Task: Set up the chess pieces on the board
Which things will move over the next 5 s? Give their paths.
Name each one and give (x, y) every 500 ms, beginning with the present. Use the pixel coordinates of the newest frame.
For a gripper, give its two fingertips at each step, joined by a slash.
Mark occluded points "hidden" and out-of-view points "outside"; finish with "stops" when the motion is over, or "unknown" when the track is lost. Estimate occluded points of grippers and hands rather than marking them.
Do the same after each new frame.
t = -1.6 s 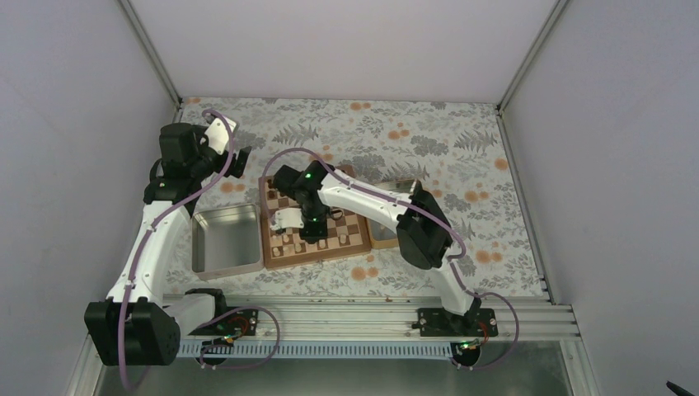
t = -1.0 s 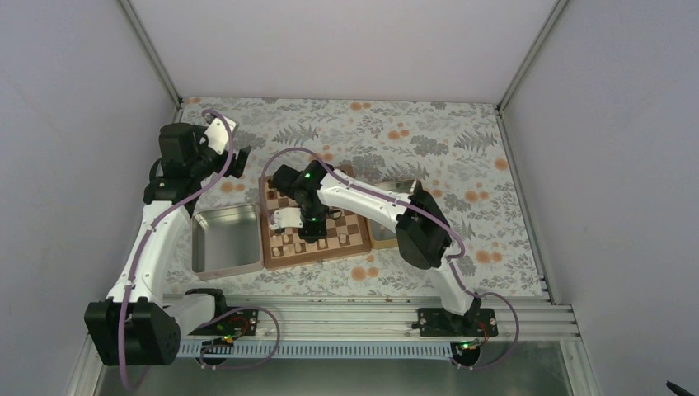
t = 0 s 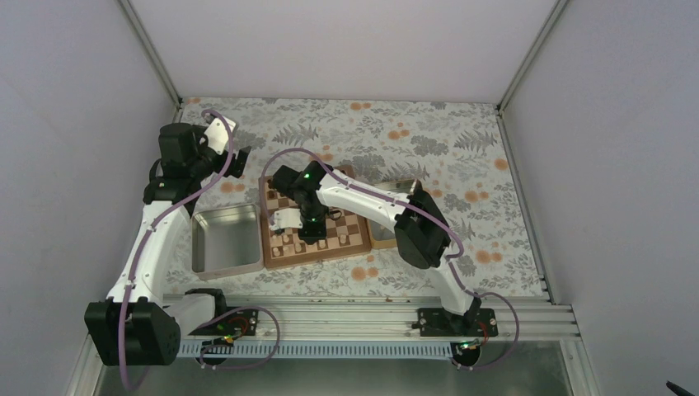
robot's right gripper: (310, 242)/(310, 239) (310, 244)/(310, 238) (310, 245)/(309, 235) (318, 222)/(318, 209) (393, 203)/(399, 194) (399, 206)/(405, 198) (396, 208)/(401, 200) (395, 209)/(400, 203) (397, 206)/(399, 204) (365, 189)/(366, 186) (337, 220)/(337, 218)

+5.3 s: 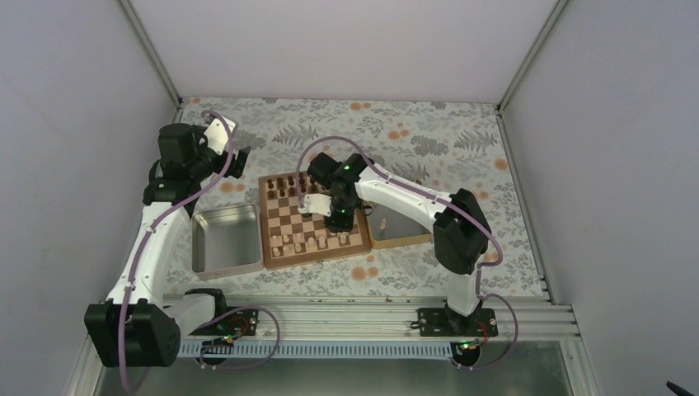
robot's right gripper: (333, 231)/(333, 229) (331, 242)/(331, 239) (331, 241)/(331, 238) (331, 242)/(332, 237) (333, 242)/(334, 234) (382, 198)/(387, 189) (407, 204)/(413, 197) (369, 214)/(372, 205) (339, 242)/(339, 232) (336, 246)/(336, 236) (332, 247)/(332, 237)

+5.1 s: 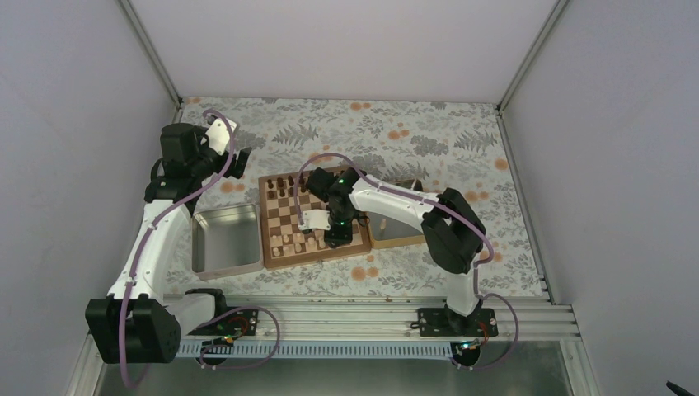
robot's right gripper: (332, 247)/(332, 238) (333, 245)/(333, 238) (332, 241)/(332, 238) (329, 231)/(329, 229) (320, 221)/(320, 218) (312, 225)/(312, 223) (309, 231)/(309, 229) stops

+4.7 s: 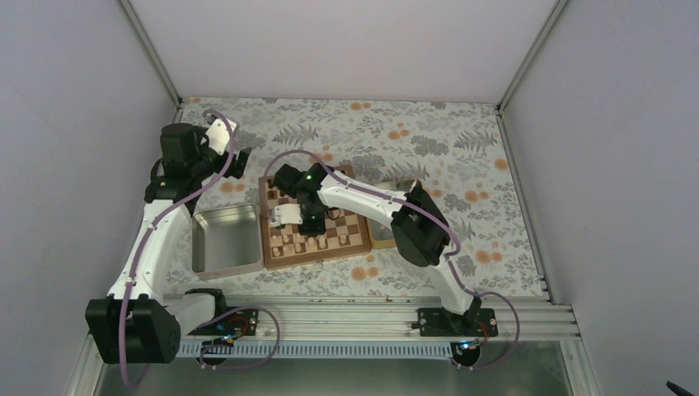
robot's right gripper: (309, 234)/(309, 230) (310, 236)/(309, 230) (314, 235)/(314, 229) (328, 220)/(329, 214) (374, 205)/(376, 198) (379, 215)/(383, 207) (380, 220)/(384, 212) (382, 223)/(385, 216) (384, 220)/(385, 217) (364, 193)/(365, 191) (332, 225)/(332, 222)

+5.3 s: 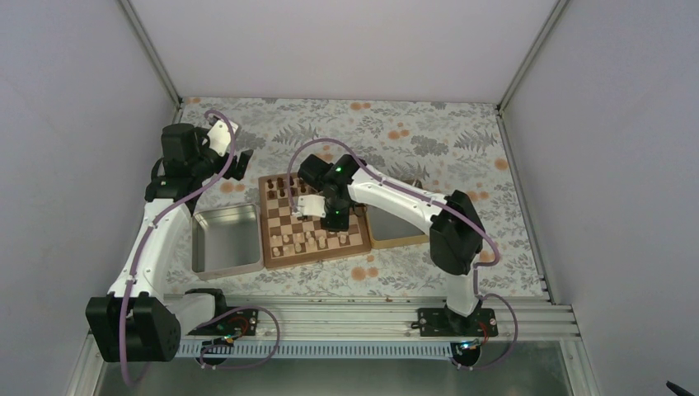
robot's right gripper: (331, 228)/(331, 226) (331, 236)/(331, 233) (331, 239)/(331, 237) (332, 240)/(332, 238) (333, 242)/(333, 235) (338, 228)/(339, 217) (396, 206)/(402, 197) (408, 210)/(415, 201) (413, 208)/(420, 200) (415, 209)/(417, 205) (406, 198)/(408, 196)

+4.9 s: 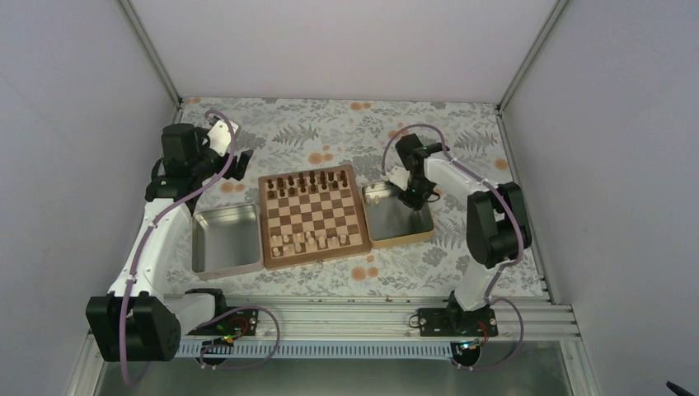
robot's right gripper: (414, 204)/(415, 202) (368, 201)/(369, 199) (357, 227)/(358, 225) (353, 238)/(354, 235) (353, 239)/(354, 236) (353, 239)/(354, 234) (352, 237)/(354, 231) (375, 203)/(379, 195) (373, 199)/(378, 190) stops

